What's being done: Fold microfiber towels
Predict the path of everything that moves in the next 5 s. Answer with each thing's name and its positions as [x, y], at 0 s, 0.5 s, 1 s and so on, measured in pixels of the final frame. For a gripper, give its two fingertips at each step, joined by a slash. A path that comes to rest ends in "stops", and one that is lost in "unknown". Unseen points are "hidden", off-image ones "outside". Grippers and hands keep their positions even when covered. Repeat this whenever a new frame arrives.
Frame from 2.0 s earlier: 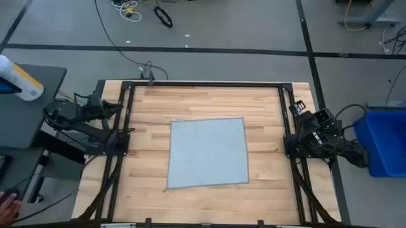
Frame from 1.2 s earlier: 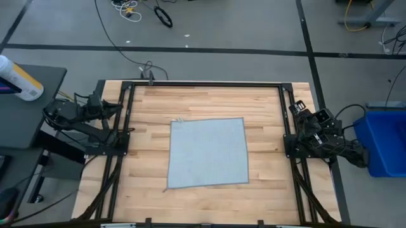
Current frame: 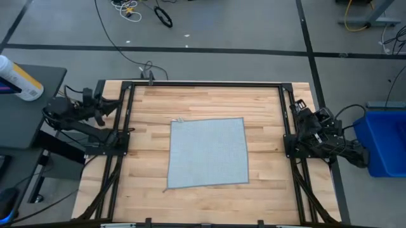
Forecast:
robot's left gripper: [122, 101]/[123, 102] [122, 100]/[122, 100] [123, 103]/[123, 104] [141, 134]/[141, 135] [165, 158]/[165, 159] [165, 179]/[164, 182] [175, 176]/[175, 181] [184, 188]/[186, 194] [174, 188]/[175, 195] [165, 185]/[167, 192] [160, 184]/[161, 192]
robot's right gripper: [305, 118]/[302, 112] [309, 107]/[308, 105] [302, 98]/[300, 96] [244, 132]/[244, 132] [228, 177]/[225, 173] [230, 205]/[228, 198] [246, 203]/[243, 194] [251, 199]/[248, 190] [237, 191]/[237, 179] [240, 192]/[240, 181] [235, 191]/[235, 179]

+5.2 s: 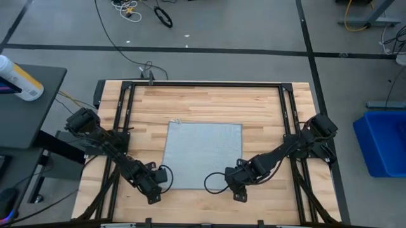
light blue microfiber towel: [203, 156] [203, 156] [203, 156] [203, 156] [203, 155] [203, 152] [203, 147] [204, 143] [204, 141] [204, 139] [204, 137]
robot's left gripper: [159, 184]/[160, 192] [160, 182]/[161, 190] [161, 180]/[162, 188] [162, 181]/[163, 188] [161, 184]/[161, 185] [160, 176]/[160, 176] [162, 160]/[162, 160] [166, 145]/[166, 145] [161, 130]/[161, 130] [165, 123]/[166, 123] [169, 125]/[169, 125]
robot's right gripper: [234, 192]/[235, 181] [234, 199]/[236, 187] [232, 197]/[233, 186] [233, 189]/[233, 186] [237, 188]/[237, 188] [240, 185]/[240, 185] [240, 170]/[240, 170] [240, 149]/[240, 149] [239, 135]/[239, 135] [241, 133]/[241, 133] [241, 132]/[241, 132]

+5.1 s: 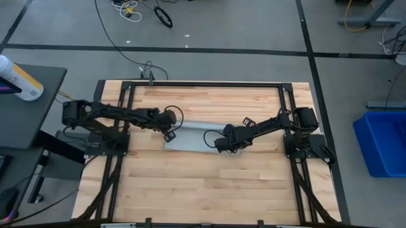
robot's left gripper: [169, 126]/[170, 126] [170, 125]/[171, 126] [170, 118]/[173, 124] [169, 138]/[171, 144] [163, 146]/[164, 153] [166, 148]/[167, 155] [164, 148]/[164, 156] [164, 147]/[163, 155] [167, 148]/[166, 156] [171, 142]/[171, 150] [171, 144]/[171, 152]
robot's right gripper: [241, 132]/[241, 132] [240, 133]/[243, 130] [240, 135]/[245, 129] [238, 157]/[242, 149] [243, 165]/[244, 156] [237, 163]/[238, 155] [238, 160]/[240, 151] stops

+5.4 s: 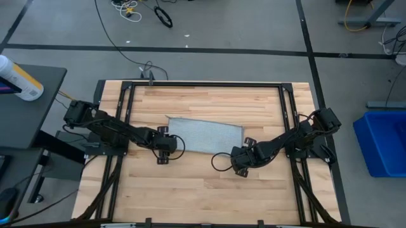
light blue microfiber towel: [206, 137] [206, 134] [207, 131] [208, 128] [208, 124] [208, 121] [208, 125] [209, 129] [209, 124] [209, 119] [210, 118]
robot's left gripper: [170, 144]/[170, 152] [168, 148]/[168, 149] [173, 139]/[173, 139] [173, 126]/[173, 127] [174, 114]/[174, 114] [171, 117]/[171, 117] [173, 129]/[173, 129] [173, 141]/[173, 141] [173, 129]/[173, 130] [174, 116]/[174, 117] [174, 109]/[174, 109]
robot's right gripper: [238, 158]/[239, 154] [241, 153]/[242, 153] [247, 148]/[247, 148] [246, 135]/[246, 135] [247, 120]/[247, 120] [244, 120]/[244, 120] [247, 130]/[247, 130] [249, 140]/[249, 140] [248, 132]/[248, 132] [246, 127]/[246, 127] [247, 127]/[247, 127]

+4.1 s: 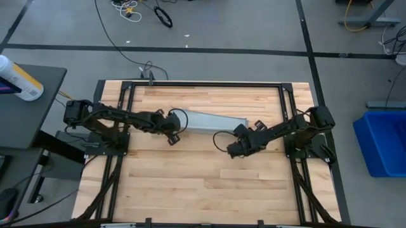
robot's left gripper: [173, 127]/[173, 127] [174, 113]/[174, 113] [176, 109]/[176, 109] [179, 104]/[180, 104] [178, 100]/[182, 106] [180, 97]/[183, 103] [182, 102]/[185, 108] stops
robot's right gripper: [247, 131]/[247, 131] [247, 126]/[247, 126] [248, 127]/[248, 127] [248, 127]/[248, 127] [245, 132]/[252, 126] [246, 127]/[254, 124] [241, 131]/[249, 132] [243, 132]/[251, 134] [243, 130]/[250, 133] [239, 128]/[246, 131] [237, 128]/[245, 131]

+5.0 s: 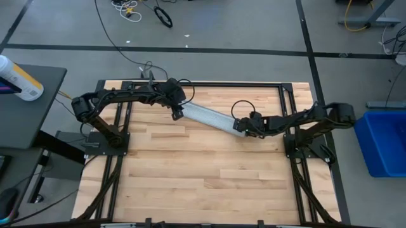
light blue microfiber towel: [210, 117] [210, 117] [210, 117] [210, 117] [207, 116] [203, 113] [198, 111] [193, 110] [191, 110] [189, 110] [187, 110]
robot's left gripper: [181, 103]/[184, 109] [181, 103]/[183, 109] [182, 112]/[182, 112] [183, 116]/[183, 116] [182, 117]/[182, 117] [182, 117]/[182, 117] [182, 118]/[182, 118] [184, 118]/[184, 118] [182, 98]/[182, 98] [174, 83]/[174, 83] [167, 85]/[167, 85]
robot's right gripper: [237, 128]/[245, 131] [239, 129]/[243, 130] [240, 130]/[241, 131] [237, 131]/[238, 132] [230, 126]/[230, 126] [226, 115]/[226, 115] [215, 107]/[215, 107] [196, 103]/[196, 104] [195, 104]/[195, 104] [195, 100]/[195, 100] [175, 103]/[175, 103]

